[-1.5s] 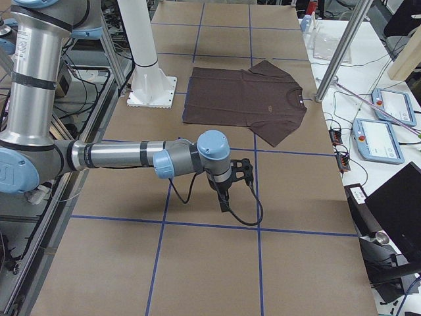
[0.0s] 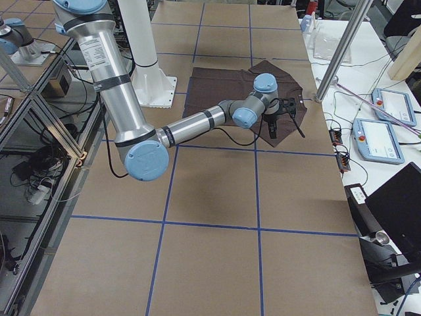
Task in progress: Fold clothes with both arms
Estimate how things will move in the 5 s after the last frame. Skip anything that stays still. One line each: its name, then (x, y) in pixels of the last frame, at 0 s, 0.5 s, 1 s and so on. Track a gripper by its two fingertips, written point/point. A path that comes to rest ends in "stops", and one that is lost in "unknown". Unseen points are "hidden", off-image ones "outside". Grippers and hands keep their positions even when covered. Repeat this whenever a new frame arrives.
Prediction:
robot's right gripper: (273, 124)/(274, 138) (273, 131)/(273, 139) (271, 138)/(271, 146) (272, 141)/(273, 149) (272, 141)/(273, 149) (274, 139)/(275, 146) (274, 140)/(275, 147) (276, 140)/(276, 140) (280, 122)/(280, 122) (276, 102)/(276, 102) (273, 96)/(272, 100)

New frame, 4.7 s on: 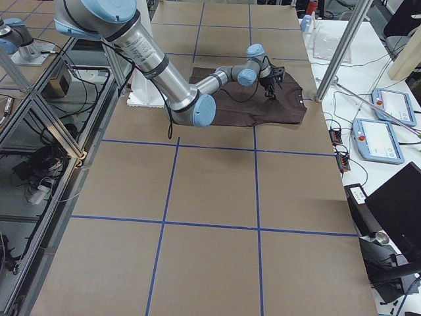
robot's left gripper: outside outside outside (270, 25)/(267, 29) (270, 48)/(271, 50) (268, 55)/(269, 58) (266, 58)/(267, 61) (265, 60)/(265, 63) (265, 61)/(265, 61) (268, 63)/(268, 63) (268, 73)/(268, 73)
robot's right gripper: (273, 99)/(273, 99) (276, 93)/(276, 101) (286, 102)/(289, 116) (288, 133)/(295, 150) (283, 140)/(291, 158) stops

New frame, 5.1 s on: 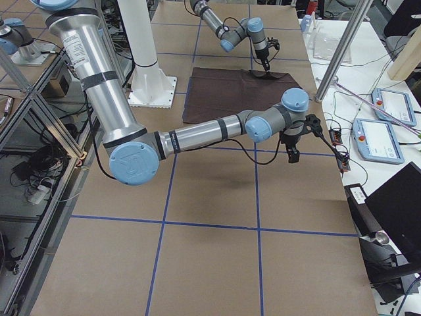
robot's left gripper: (268, 74)/(268, 74) (267, 75)/(267, 76) (258, 64)/(259, 70) (236, 59)/(235, 64) (209, 59)/(209, 64) (197, 64)/(197, 69) (196, 66)/(196, 70) (196, 67)/(196, 71) stops
robot's right gripper: (283, 144)/(290, 161) (281, 139)/(288, 156) (258, 111)/(259, 127) (218, 98)/(215, 112) (198, 96)/(194, 109) stops

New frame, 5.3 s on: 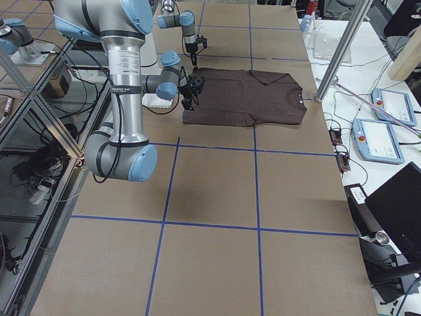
robot's left gripper: (196, 70)/(196, 70) (197, 71)/(197, 71) (200, 70)/(200, 70) (200, 70)/(200, 70) (200, 70)/(200, 70) (200, 70)/(200, 70) (201, 69)/(201, 69) (195, 51)/(195, 51) (195, 34)/(195, 34) (224, 34)/(224, 34) (253, 40)/(253, 40)
robot's right gripper: (196, 97)/(192, 110) (194, 108)/(190, 117) (190, 114)/(186, 123) (189, 118)/(185, 126) (187, 118)/(183, 125) (185, 120)/(184, 123) (185, 119)/(185, 119) (180, 98)/(180, 99) (178, 78)/(177, 78) (202, 79)/(202, 79) (235, 90)/(235, 90)

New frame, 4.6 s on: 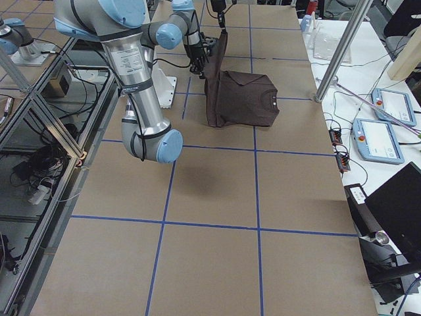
dark brown T-shirt: (237, 93) (243, 95) (249, 96) (250, 98) (250, 99) (250, 99) (250, 99) (250, 99) (250, 99) (251, 97) (252, 91)
robot's left gripper: (229, 34)/(229, 34) (256, 42)/(256, 42) (271, 55)/(271, 56) (273, 65)/(273, 65) (268, 64)/(268, 68) (254, 54)/(252, 61) (238, 62)/(237, 66) (232, 67)/(232, 70) stops
robot's right gripper: (207, 80)/(207, 80) (240, 92)/(240, 92) (264, 106)/(264, 106) (272, 118)/(272, 119) (271, 116)/(270, 121) (270, 106)/(268, 118) (268, 106)/(267, 119) stops

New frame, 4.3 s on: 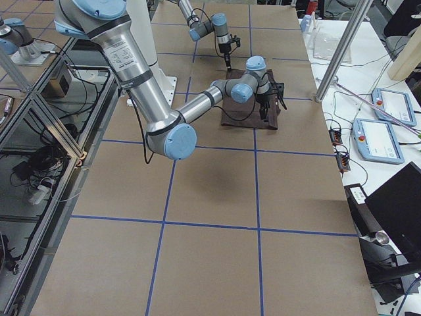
dark brown T-shirt: (250, 99) (251, 94) (253, 88) (257, 83) (266, 80) stops
robot's left gripper: (230, 70)/(230, 72) (230, 71)/(230, 71) (237, 61)/(237, 62) (268, 53)/(268, 53) (286, 53)/(286, 54) (284, 43)/(283, 49) (282, 40)/(281, 48) stops
robot's right gripper: (268, 109)/(266, 121) (268, 109)/(266, 121) (267, 108)/(265, 121) (268, 105)/(266, 117) (264, 96)/(262, 109) (263, 85)/(260, 96) (266, 89)/(264, 96) (266, 94)/(264, 100) (265, 96)/(263, 101) (264, 98)/(264, 99) (263, 95)/(263, 95)

